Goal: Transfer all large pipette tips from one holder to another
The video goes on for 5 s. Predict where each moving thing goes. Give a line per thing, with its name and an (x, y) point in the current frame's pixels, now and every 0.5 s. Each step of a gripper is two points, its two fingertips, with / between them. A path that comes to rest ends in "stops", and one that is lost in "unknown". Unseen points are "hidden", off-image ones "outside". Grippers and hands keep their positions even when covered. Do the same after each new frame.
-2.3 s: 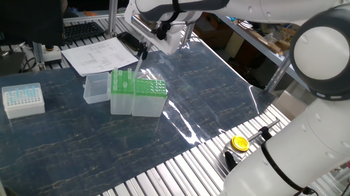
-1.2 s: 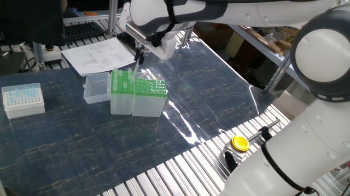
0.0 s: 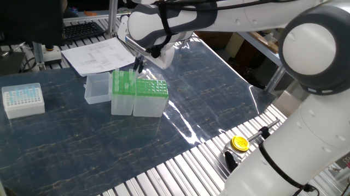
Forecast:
gripper: (139, 71)/(137, 70) (139, 72)/(137, 70) (139, 72)/(137, 70) (144, 76)/(131, 66) (147, 77)/(129, 65) (149, 75)/(130, 65) (151, 71)/(131, 63) (153, 65)/(133, 58) stops

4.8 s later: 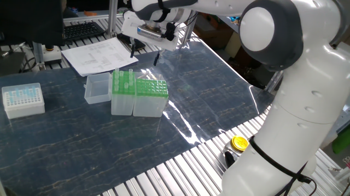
gripper: (153, 65)/(133, 58) (151, 63)/(131, 57) (149, 63)/(129, 57) (145, 63)/(126, 57) (140, 65)/(122, 59) (138, 67)/(121, 60) (137, 70)/(120, 64) (138, 73)/(120, 69) (139, 78)/(121, 74) (138, 81)/(120, 78) (138, 84)/(120, 80)

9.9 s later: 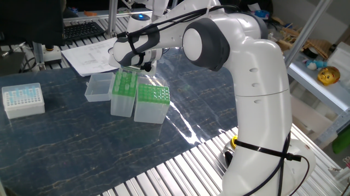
gripper: (138, 86)/(120, 82) (131, 84)/(127, 84) (132, 81)/(130, 81) (136, 72)/(135, 72) (141, 68)/(140, 68) (142, 68)/(140, 67) (143, 69)/(142, 69) (144, 72)/(142, 72) (145, 76)/(143, 76) (147, 81)/(145, 81) (148, 84)/(146, 84)

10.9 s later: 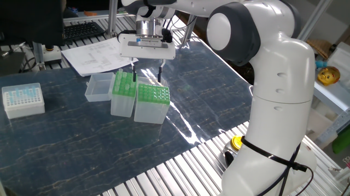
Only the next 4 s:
gripper: (147, 83)/(146, 83) (159, 80)/(137, 81) (162, 76)/(141, 79) (163, 75)/(143, 78) (164, 72)/(145, 75) (162, 75)/(143, 77) (161, 76)/(141, 78) (158, 79)/(138, 80) (157, 80)/(137, 81)

